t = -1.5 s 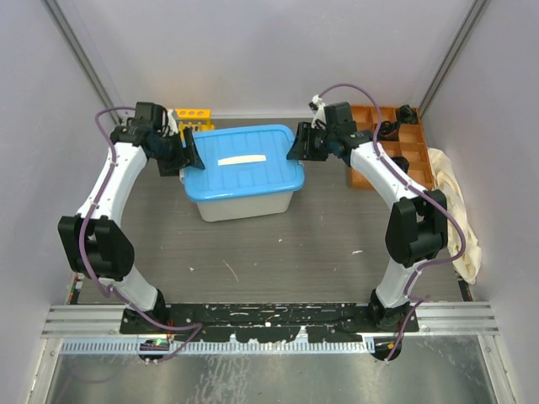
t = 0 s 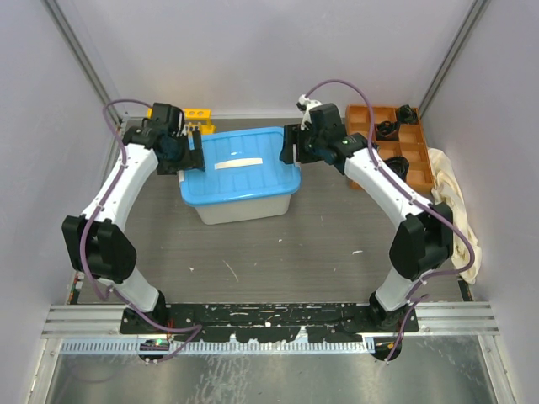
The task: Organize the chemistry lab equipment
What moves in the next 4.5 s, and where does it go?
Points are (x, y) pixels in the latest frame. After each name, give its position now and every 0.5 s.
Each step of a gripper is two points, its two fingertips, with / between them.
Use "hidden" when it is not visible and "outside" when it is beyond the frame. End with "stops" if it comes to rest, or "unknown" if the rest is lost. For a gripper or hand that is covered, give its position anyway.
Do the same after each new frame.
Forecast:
robot's left gripper: (176, 172)/(203, 168) (141, 165)/(171, 157) (144, 196)/(174, 188) (148, 194)/(177, 188) (157, 207)/(185, 204) (157, 203)/(185, 200) stops
robot's right gripper: (281, 158)/(301, 155) (311, 136)/(338, 134) (344, 173)/(374, 172) (346, 178)/(376, 180) (336, 185)/(365, 185) (335, 183)/(363, 183) (330, 188)/(357, 184) (349, 183)/(375, 182) (353, 199)/(378, 199) (350, 195)/(378, 196)

